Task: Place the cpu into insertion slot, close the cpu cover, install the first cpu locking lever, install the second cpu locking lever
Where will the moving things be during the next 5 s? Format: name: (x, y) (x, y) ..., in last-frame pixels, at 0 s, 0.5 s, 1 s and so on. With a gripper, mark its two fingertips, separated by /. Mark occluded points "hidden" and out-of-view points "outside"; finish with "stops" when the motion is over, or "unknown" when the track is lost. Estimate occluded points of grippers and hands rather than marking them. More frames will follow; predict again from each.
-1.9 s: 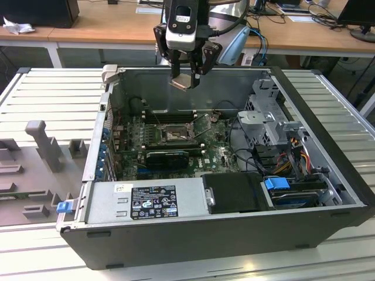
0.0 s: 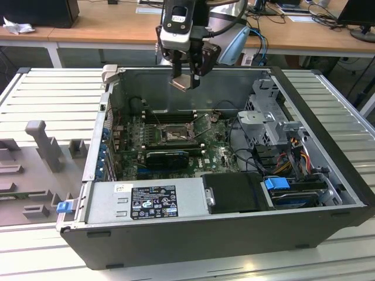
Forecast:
square CPU chip: (184, 83) (185, 83) (185, 83) (185, 83) (186, 84) (186, 84) (187, 85) (187, 85) (187, 86) (187, 88) (187, 91)
gripper: (194, 88)/(178, 79) (193, 89)/(179, 79) (193, 90)/(181, 79) (193, 90)/(181, 80) (193, 90)/(182, 80) (193, 91)/(183, 80) (193, 92)/(184, 80) (192, 92)/(185, 81) (192, 93)/(186, 81) (191, 95)/(187, 83) (191, 98)/(187, 86)

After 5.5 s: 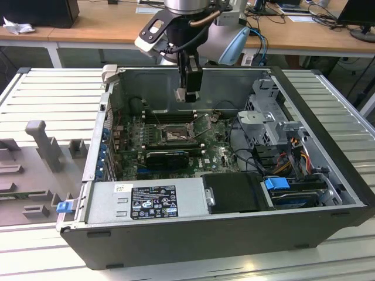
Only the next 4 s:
square CPU chip: (187, 95) (187, 97) (187, 100) (186, 102) (186, 103) (186, 104) (186, 105) stops
gripper: (190, 102)/(186, 90) (190, 105)/(186, 92) (190, 107)/(186, 95) (189, 109)/(186, 97) (189, 110)/(186, 98) (189, 112)/(185, 100) (189, 113)/(185, 101) stops

